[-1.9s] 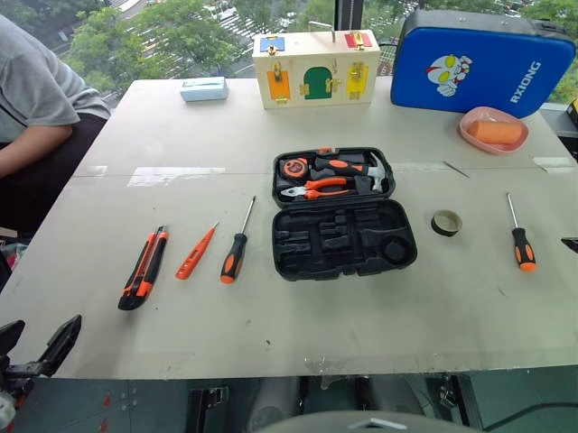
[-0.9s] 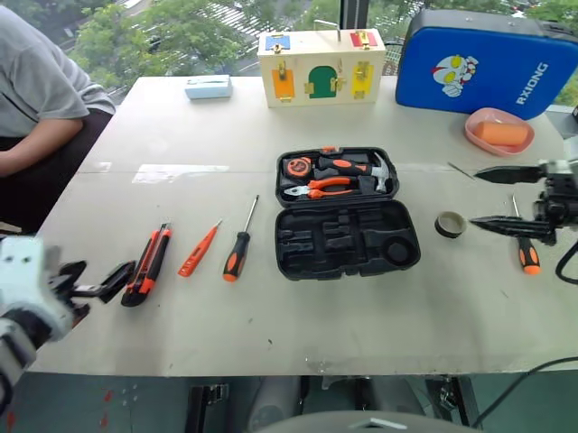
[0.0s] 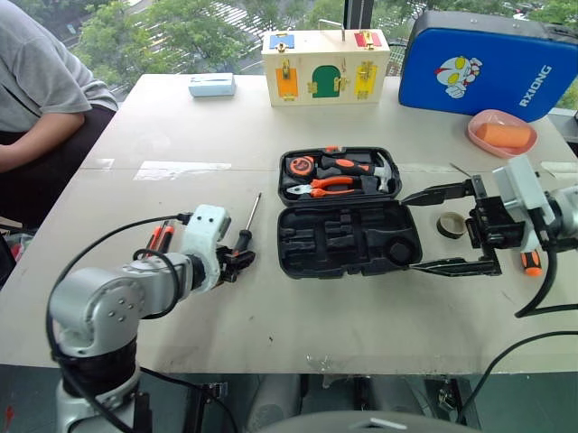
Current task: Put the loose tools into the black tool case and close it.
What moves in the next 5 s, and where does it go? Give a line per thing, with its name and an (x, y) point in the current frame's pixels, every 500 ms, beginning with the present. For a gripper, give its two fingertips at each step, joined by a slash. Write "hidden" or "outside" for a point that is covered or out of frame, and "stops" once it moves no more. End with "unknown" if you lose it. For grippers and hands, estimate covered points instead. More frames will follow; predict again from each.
black and orange screwdriver: (237, 247) (246, 238) (247, 185) (284, 195) (320, 205) (323, 208) stops
left gripper: (230, 248)/(255, 255) (237, 245)/(252, 248) (235, 189)/(244, 200) (272, 196)/(275, 206) (309, 202)/(306, 212) (312, 206)/(311, 216) (308, 209)/(307, 219) (309, 210)/(307, 221) (315, 207)/(312, 214) (319, 207)/(315, 211) (321, 207)/(317, 212)
right gripper: (401, 201)/(409, 266) (399, 201)/(406, 266) (407, 201)/(410, 259) (415, 202)/(410, 258) (422, 203)/(411, 257) (423, 202)/(412, 255) (423, 200)/(411, 252) (424, 197)/(411, 249) (428, 195)/(414, 246) (430, 194)/(415, 244) (436, 193)/(419, 241)

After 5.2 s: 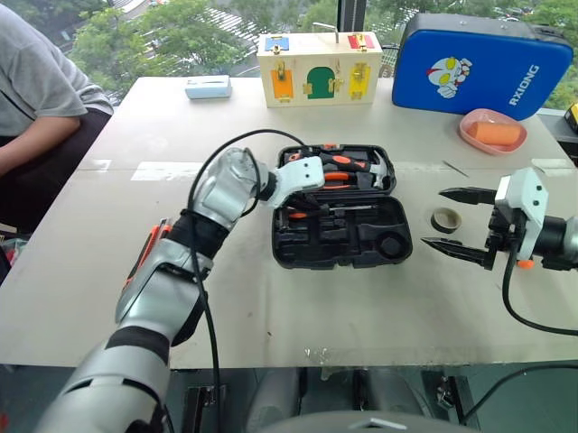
black and orange screwdriver: (520, 239) (520, 239) (520, 239) (519, 236) (513, 219) (390, 185) (355, 204) (354, 213) (354, 217) stops
left gripper: (322, 207)/(317, 212) (310, 171)/(316, 212) (338, 185)/(344, 232) (332, 183)/(341, 230) (310, 187)/(319, 229) (256, 211)/(266, 250) (257, 200)/(271, 239) (258, 192)/(274, 230) (261, 189)/(277, 228) stops
right gripper: (439, 193)/(421, 239) (500, 207)/(467, 241) (573, 253)/(524, 267) (531, 242)/(497, 239) (524, 226)/(506, 228) (396, 179)/(393, 195) (363, 194)/(365, 211) (362, 201)/(362, 220) (355, 194)/(355, 225) (338, 201)/(340, 216) (330, 208)/(332, 214)

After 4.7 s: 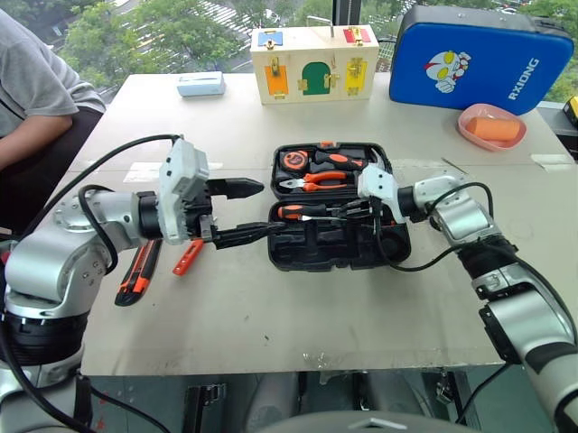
orange voltage tester pen: (196, 250) (196, 250) (196, 250) (196, 250) (195, 246) (210, 215) (269, 193) (312, 219) (314, 229) stops
left gripper: (265, 187)/(285, 226) (263, 193)/(279, 230) (143, 309)/(182, 319) (160, 277)/(194, 287) (176, 255)/(198, 263) (197, 223)/(204, 231) (251, 195)/(254, 207) (294, 216)/(294, 228) (299, 222)/(293, 240) (304, 219)/(296, 234) (312, 213)/(309, 218)
right gripper: (332, 210)/(335, 215) (329, 207)/(331, 214) (356, 174)/(366, 232) (354, 187)/(363, 246) (354, 196)/(361, 257) (365, 207)/(370, 267) (383, 227)/(387, 284) (387, 227)/(385, 283) (385, 216)/(378, 272) (384, 211)/(375, 267) (385, 210)/(377, 265)

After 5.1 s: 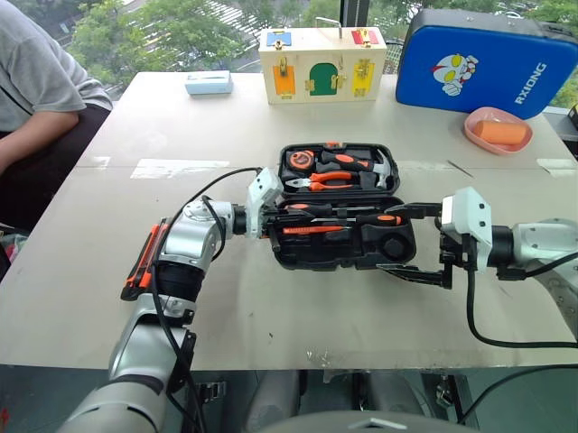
orange and black utility knife: (141, 265) (141, 265) (141, 265) (141, 265) (141, 265) (141, 265) (157, 231) (253, 233) (318, 249) (326, 253) (328, 253)
left gripper: (314, 214)/(312, 219) (309, 222)/(305, 227) (306, 225)/(303, 229) (235, 240)/(247, 245) (164, 256)/(192, 260) (117, 272)/(156, 275) (140, 240)/(166, 245) (234, 232)/(241, 248) (302, 238)/(299, 264) (315, 240)/(307, 269) (317, 241)/(312, 251)
right gripper: (385, 210)/(377, 265) (385, 211)/(377, 265) (383, 212)/(375, 265) (367, 210)/(366, 266) (351, 208)/(357, 268) (340, 206)/(349, 269) (359, 209)/(365, 269) (385, 218)/(384, 276) (404, 225)/(395, 281) (408, 221)/(395, 277) (403, 220)/(392, 275)

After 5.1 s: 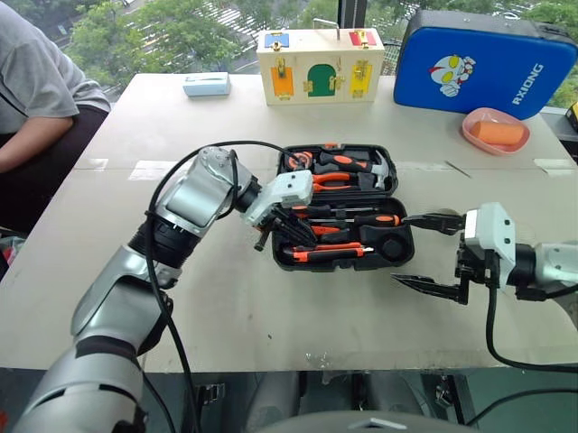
roll of black tape: (446, 222) (446, 222) (446, 222) (446, 222) (446, 222) (446, 222) (448, 221) (400, 231) (392, 244) stops
left gripper: (317, 241)/(313, 246) (318, 250)/(314, 255) (313, 202)/(321, 224) (308, 175)/(312, 214) (318, 192)/(322, 239) (318, 196)/(322, 244) (318, 197)/(322, 244) (332, 210)/(334, 259) stops
right gripper: (401, 220)/(391, 275) (401, 221)/(391, 276) (439, 226)/(423, 276) (482, 226)/(457, 265) (469, 211)/(447, 246) (449, 218)/(440, 235) (440, 220)/(434, 227) (395, 233)/(388, 244) (388, 244)/(379, 258) (386, 223)/(387, 268) (393, 242)/(384, 256)

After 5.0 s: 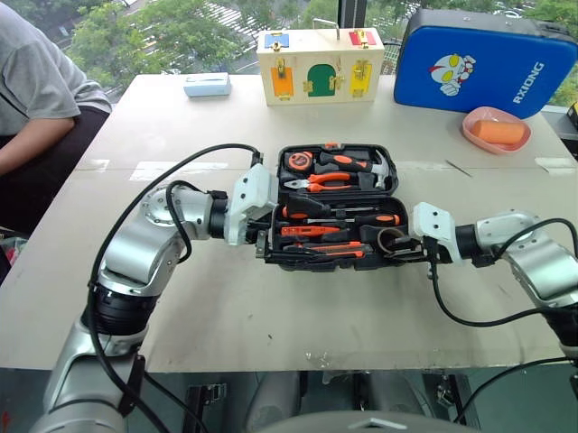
black tool case: (340, 207) (340, 207) (340, 207) (340, 207) (340, 207) (341, 208) (353, 233) (358, 247) stops
black and orange screwdriver: (320, 211) (320, 211) (320, 211) (320, 211) (320, 211) (321, 211) (330, 236) (334, 250) stops
black and orange screwdriver: (356, 220) (356, 220) (356, 220) (356, 220) (356, 220) (359, 220) (373, 246) (379, 261) stops
orange voltage tester pen: (310, 232) (310, 232) (310, 232) (310, 232) (310, 232) (311, 232) (320, 259) (324, 274) stops
orange and black utility knife: (327, 253) (327, 253) (327, 253) (327, 253) (327, 253) (327, 253) (336, 284) (341, 301) stops
roll of black tape: (391, 243) (392, 244) (392, 245) (393, 246) (393, 246) (393, 246) (409, 277) (418, 293) stops
left gripper: (331, 209)/(331, 258) (322, 209)/(324, 256) (312, 209)/(317, 253) (275, 195)/(291, 233) (271, 206)/(278, 225) (270, 218)/(271, 221) (278, 251)/(278, 257) (279, 272)/(279, 279) (242, 248)/(253, 256) (276, 213)/(283, 219) (287, 209)/(292, 214)
right gripper: (393, 242)/(384, 256) (394, 237)/(386, 250) (395, 233)/(388, 243) (412, 216)/(406, 236) (408, 214)/(407, 228) (407, 214)/(410, 223) (425, 244)/(428, 254) (435, 268)/(439, 279) (451, 223)/(446, 240) (414, 203)/(407, 211) (409, 199)/(403, 203)

